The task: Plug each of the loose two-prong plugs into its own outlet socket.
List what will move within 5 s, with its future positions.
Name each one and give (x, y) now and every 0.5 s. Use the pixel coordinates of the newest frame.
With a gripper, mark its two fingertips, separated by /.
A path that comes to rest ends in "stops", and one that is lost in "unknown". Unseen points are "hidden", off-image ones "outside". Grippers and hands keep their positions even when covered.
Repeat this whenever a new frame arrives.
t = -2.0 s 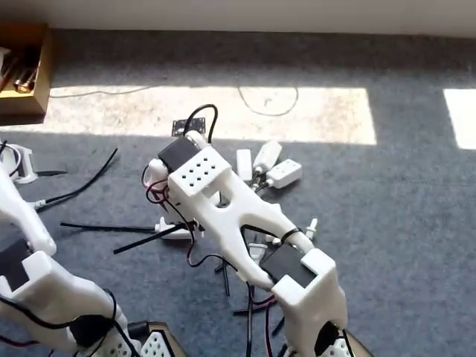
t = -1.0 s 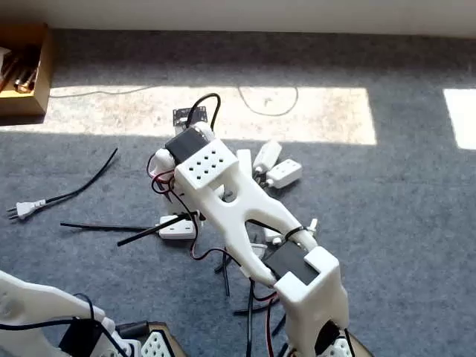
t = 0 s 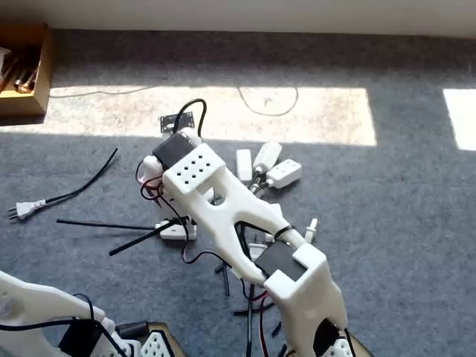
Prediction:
white outlet socket with black cord: (178, 229) (178, 229) (184, 227) (193, 230) (193, 230) (192, 231) (189, 234) (184, 231) (175, 208) hidden hidden
white two-prong plug with black cord: (188, 222) (189, 222) (195, 220) (205, 226) (206, 227) (205, 234) (204, 245) (202, 246) (162, 201) (21, 141) hidden
left gripper: outside outside outside outside (76, 169)/(74, 164) (107, 196)/(104, 180) (159, 242)/(154, 209) (187, 257)/(181, 221) (174, 223)/(173, 199) outside outside
right gripper: (182, 225)/(196, 220) (182, 225)/(196, 220) (189, 223)/(202, 218) (185, 225)/(210, 212) (287, 180)/(315, 171) (323, 186)/(351, 179) (317, 227)/(341, 220) (313, 252)/(335, 246) stops

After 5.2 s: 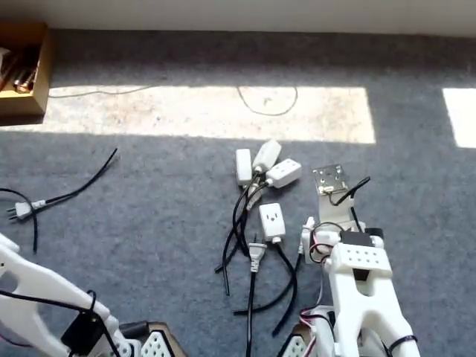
white outlet socket with black cord: (244, 167) (244, 167) (242, 165) (241, 163) (239, 162) hidden (123, 58) (151, 115) (172, 160) (167, 156) hidden
white outlet socket with black cord: (267, 157) (267, 157) (265, 156) (262, 155) (233, 140) (169, 98) (149, 58) (173, 124) (193, 176) stops
white two-prong plug with black cord: (254, 194) (254, 194) (253, 194) (252, 193) (219, 188) (156, 180) (153, 187) stops
left gripper: outside outside outside outside (216, 164)/(207, 155) (151, 121)/(144, 113) (130, 86)/(121, 79) (151, 143)/(144, 132) (167, 184)/(159, 170) (179, 180)/(164, 158) (195, 191)/(185, 169)
right gripper: (312, 254)/(335, 248) (336, 247)/(354, 248) (344, 249)/(361, 252) (352, 250)/(369, 255) (356, 251)/(372, 256) (352, 250)/(368, 256) (349, 250)/(366, 255) (348, 252)/(365, 257) (347, 253)/(363, 258) stops

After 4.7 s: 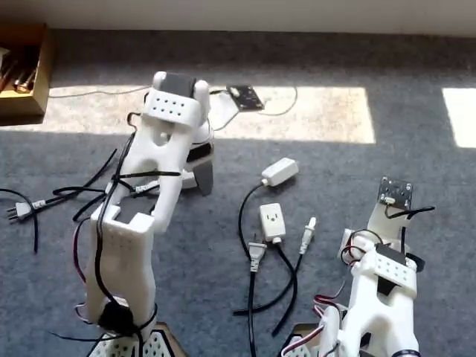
white outlet socket with black cord: (193, 176) (190, 177) (189, 178) (195, 186) (200, 190) (183, 206) (158, 235) (164, 246) (179, 250) stops
left gripper: (207, 196)/(192, 167) (187, 188)/(181, 170) (183, 184)/(178, 171) (203, 209)/(191, 179) (210, 216)/(198, 183) (182, 222)/(178, 198) (151, 252)/(150, 226) (159, 266)/(157, 237) (170, 275)/(169, 240) (206, 269)/(195, 236) (198, 251)/(187, 225)
right gripper: (344, 252)/(361, 256) (344, 252)/(361, 256) (344, 252)/(361, 256) (344, 252)/(361, 256) (344, 252)/(361, 256) (344, 252)/(361, 256) (344, 252)/(361, 256) (344, 252)/(361, 256) (344, 252)/(361, 256) (344, 252)/(361, 256) (331, 244)/(351, 250)

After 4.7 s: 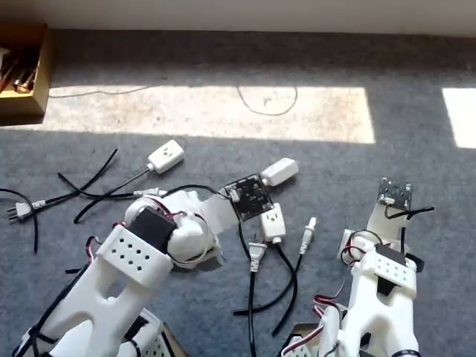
white two-prong plug with black cord: (308, 235) (308, 235) (308, 235) hidden hidden (306, 231) hidden hidden hidden (196, 219) hidden
left gripper: (222, 266)/(207, 234) (182, 241)/(173, 219) (150, 222)/(147, 208) (150, 222)/(147, 208) (151, 224)/(148, 210) (152, 224)/(149, 211) (153, 224)/(151, 211) (155, 221)/(153, 208) (172, 229)/(169, 220) (189, 236)/(186, 231) (188, 231)/(185, 227)
right gripper: (344, 252)/(361, 256) (322, 239)/(344, 246) (300, 231)/(327, 240) (281, 240)/(314, 248) (285, 238)/(312, 245) (297, 238)/(311, 242) (301, 234)/(315, 236) (303, 213)/(317, 211) (254, 220)/(265, 214) (204, 226)/(213, 217) (187, 247)/(196, 236)

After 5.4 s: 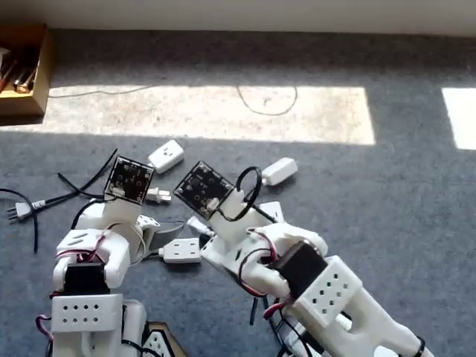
white two-prong plug with black cord: (202, 227) (207, 233) (210, 245) (211, 244) (211, 244) hidden hidden (202, 231) (197, 239) (189, 238) (190, 244)
left gripper: (184, 225)/(181, 222) (176, 213)/(173, 210) (199, 226)/(196, 222) (201, 225)/(198, 221) (187, 218)/(184, 214) (147, 201)/(144, 197) (105, 194)/(102, 190) (66, 192)/(63, 188) (40, 180)/(38, 174) stops
right gripper: (202, 235)/(211, 225) (207, 240)/(216, 230) (206, 251)/(215, 240) (207, 250)/(216, 240) (211, 251)/(220, 241) (218, 253)/(229, 244) (213, 246)/(224, 237) (196, 236)/(208, 227) (191, 242)/(203, 234) (183, 241)/(196, 234) (184, 246)/(198, 239)

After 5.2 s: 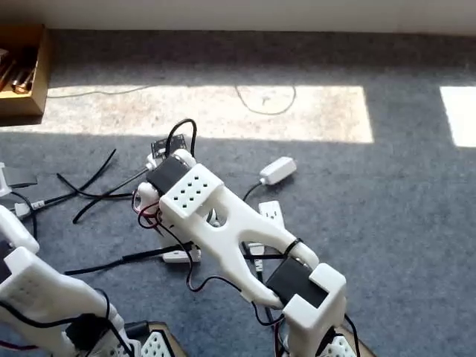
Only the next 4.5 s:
left gripper: (38, 183)/(36, 177) (34, 181)/(32, 175) (30, 181)/(28, 175) (27, 180)/(25, 174) stops

